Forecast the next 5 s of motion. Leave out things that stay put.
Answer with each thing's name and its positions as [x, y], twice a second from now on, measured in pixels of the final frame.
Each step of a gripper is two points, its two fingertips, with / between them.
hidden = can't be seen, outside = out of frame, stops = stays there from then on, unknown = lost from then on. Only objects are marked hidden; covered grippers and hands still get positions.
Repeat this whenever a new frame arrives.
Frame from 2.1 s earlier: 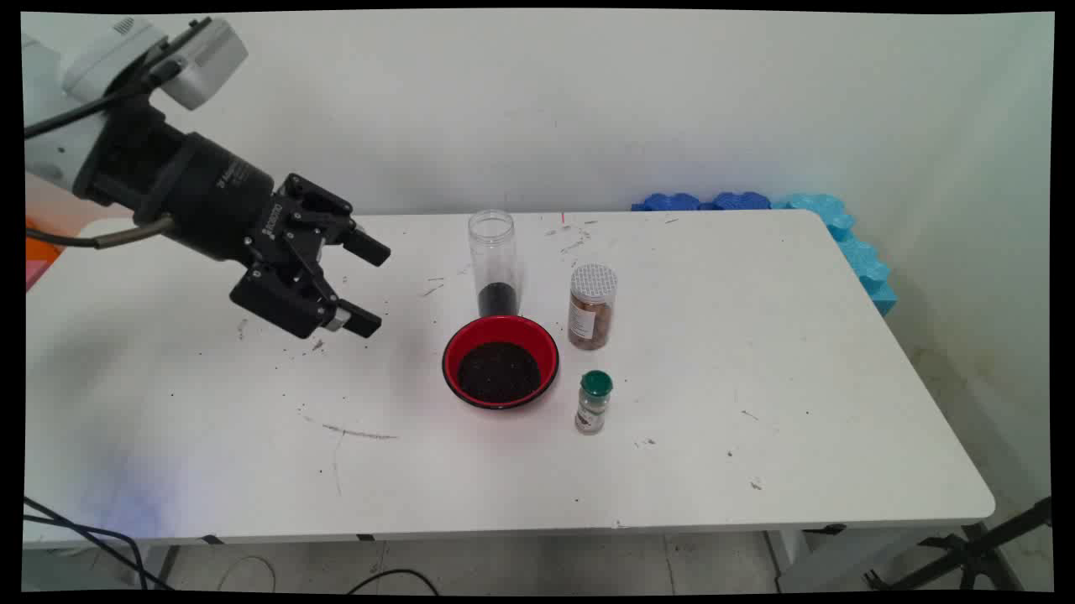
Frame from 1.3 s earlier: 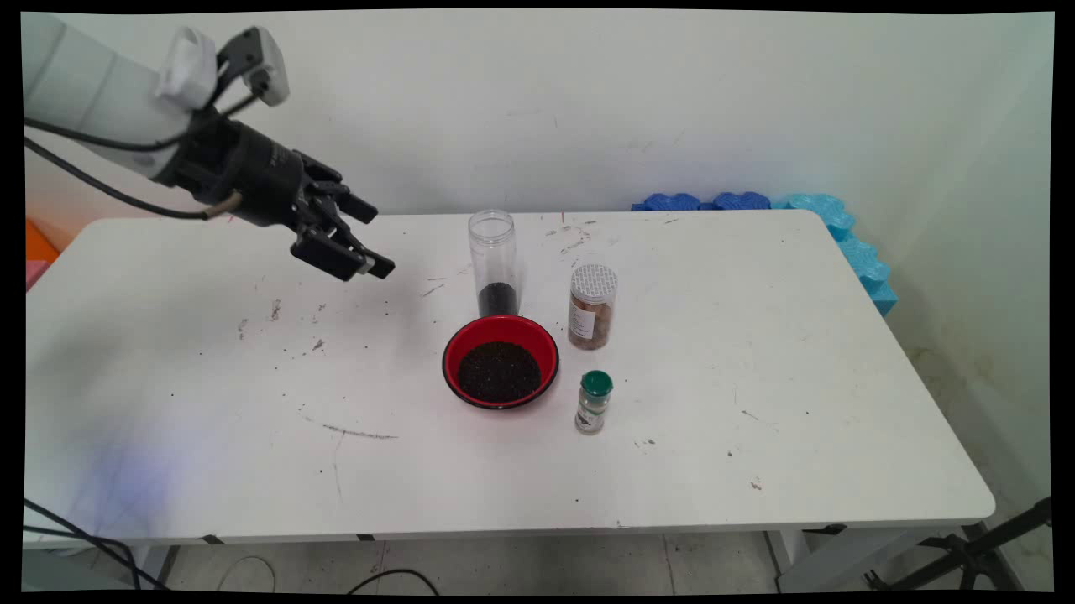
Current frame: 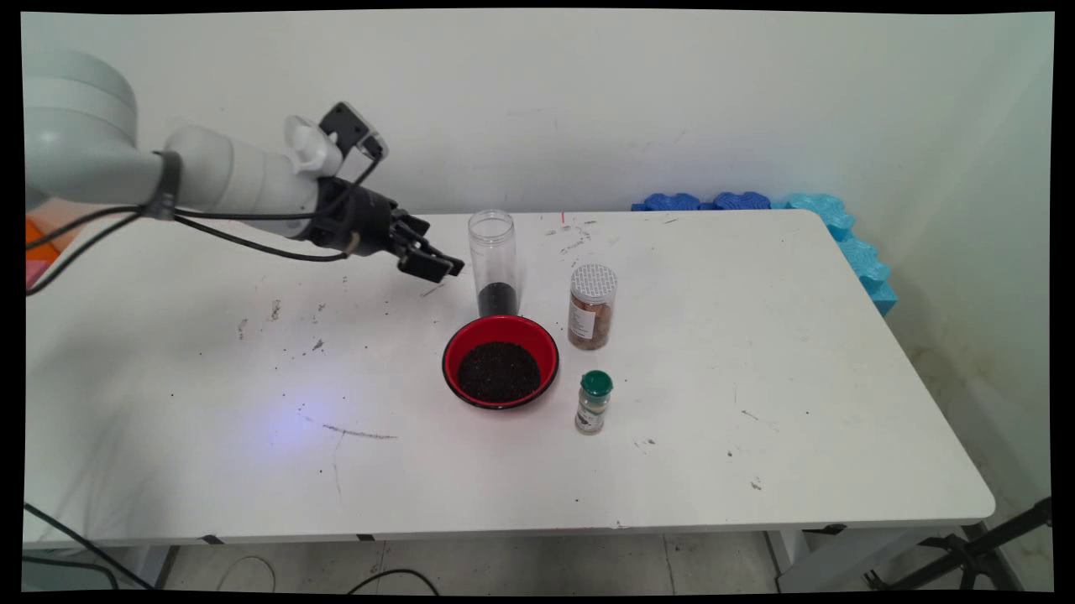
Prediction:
tall clear plastic jar: [494, 268] [494, 268] [494, 268] [495, 267] [497, 263] [451, 256] [399, 260] [359, 297] [371, 337] [411, 346] [450, 354]
robot gripper: [460, 268]/[428, 228] [482, 272]/[449, 233] [498, 273]/[464, 234] [506, 270]/[478, 236] [509, 265]/[490, 238] [460, 256]/[441, 229] [408, 260]/[389, 229] [367, 298]/[353, 260] [376, 337]/[365, 297] [418, 343]/[405, 305] [460, 349]/[445, 312]

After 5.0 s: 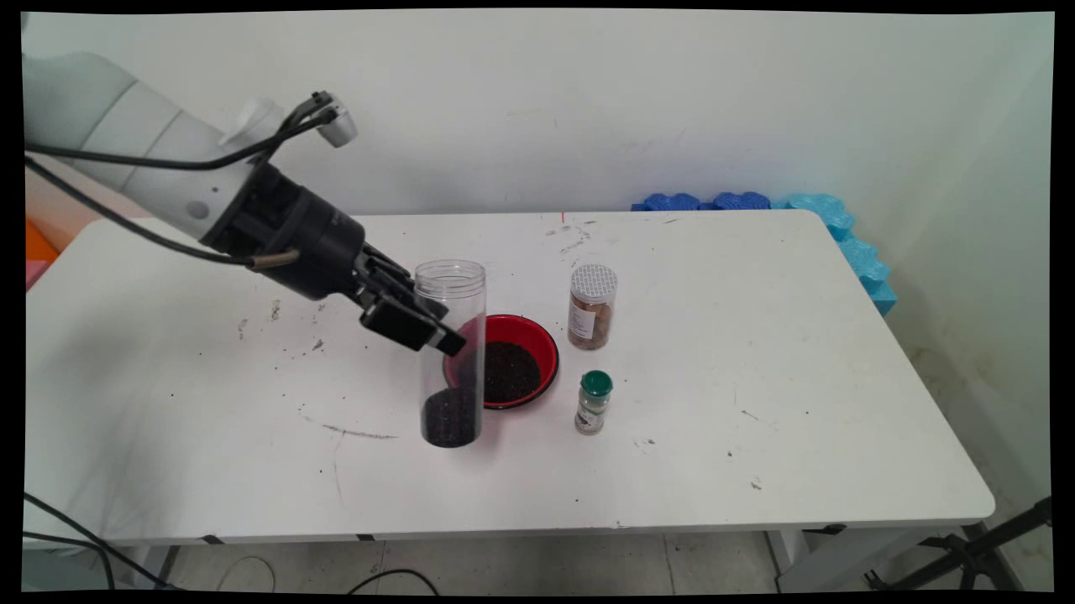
tall clear plastic jar: [450, 354] [460, 367] [472, 371] [485, 371] [499, 369] [515, 366] [529, 353] [543, 336] [553, 320] [561, 309] [565, 303]
robot gripper: [460, 349]/[445, 312] [473, 350]/[456, 322] [484, 344]/[460, 334] [495, 333]/[461, 346] [506, 324]/[469, 352] [518, 314]/[478, 354] [525, 304]/[490, 351] [534, 292]/[503, 347] [542, 281]/[516, 340] [546, 273]/[525, 333] [548, 272]/[533, 328]

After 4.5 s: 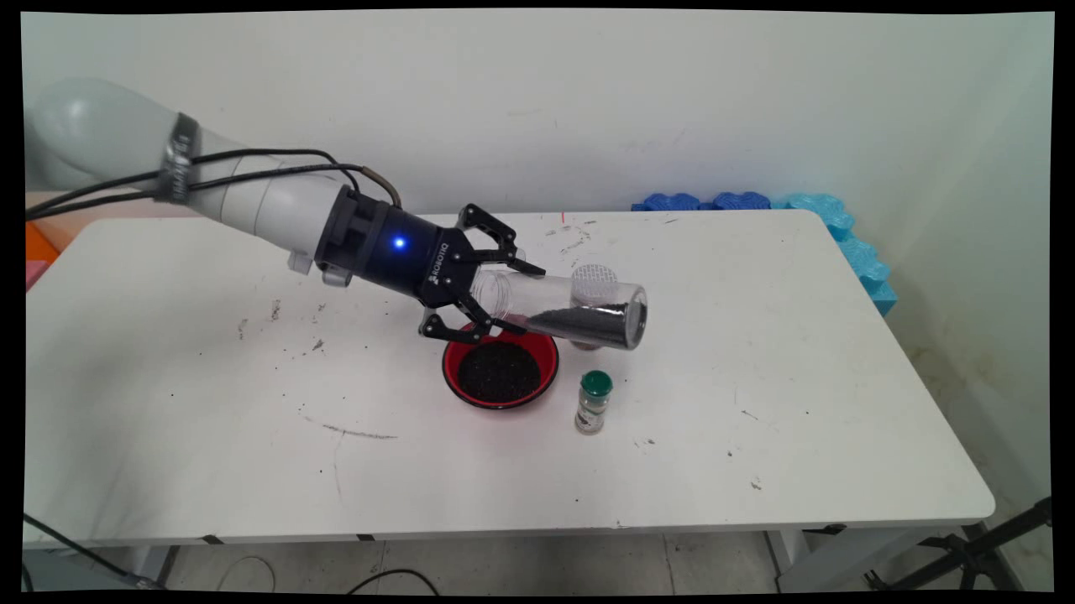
tall clear plastic jar: [561, 309] [566, 303] [570, 297] [578, 287] [585, 275] [586, 266] [585, 257] [579, 247] [572, 241] [569, 242] [562, 253]
robot gripper: [546, 273]/[526, 332] [548, 272]/[533, 328] [550, 271]/[540, 324] [555, 267]/[549, 317] [559, 259]/[556, 307] [558, 254]/[558, 300] [556, 247]/[559, 293] [548, 238]/[556, 284] [542, 233]/[551, 278] [539, 234]/[549, 279] [533, 244]/[539, 290]

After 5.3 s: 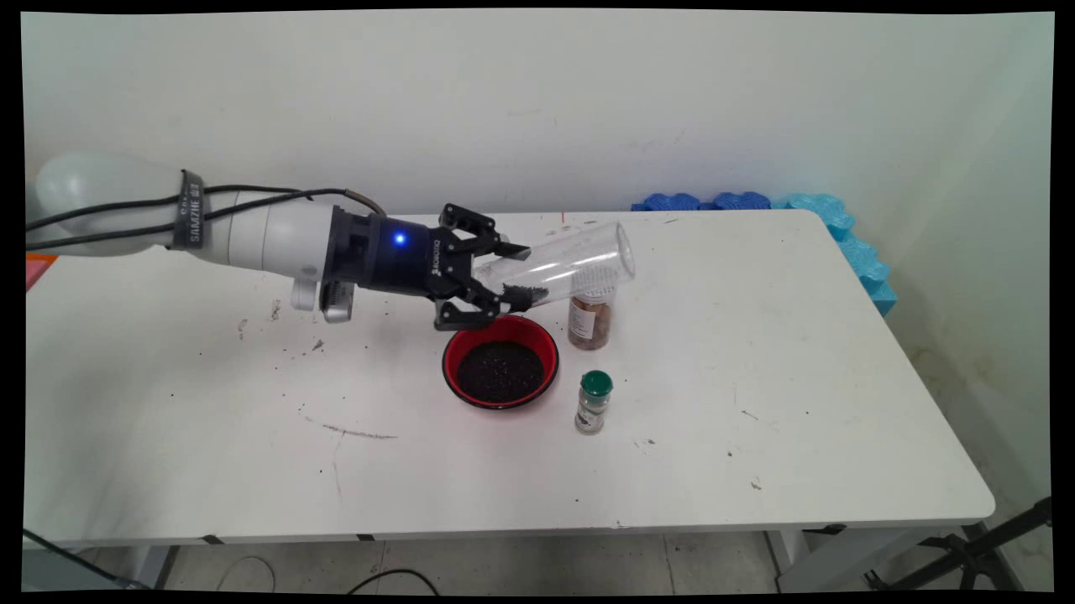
tall clear plastic jar: [556, 267] [548, 266] [540, 264] [533, 263] [527, 257] [526, 243] [525, 219] [521, 194] [513, 180] [505, 167] [497, 192]
robot gripper: [529, 253]/[531, 302] [527, 241]/[518, 292] [524, 229]/[506, 282] [523, 218]/[495, 269] [526, 211]/[494, 245] [533, 209]/[500, 223] [535, 200]/[505, 198] [533, 185]/[509, 169] [523, 177]/[502, 154] [513, 168]/[496, 139] [507, 194]/[489, 162]

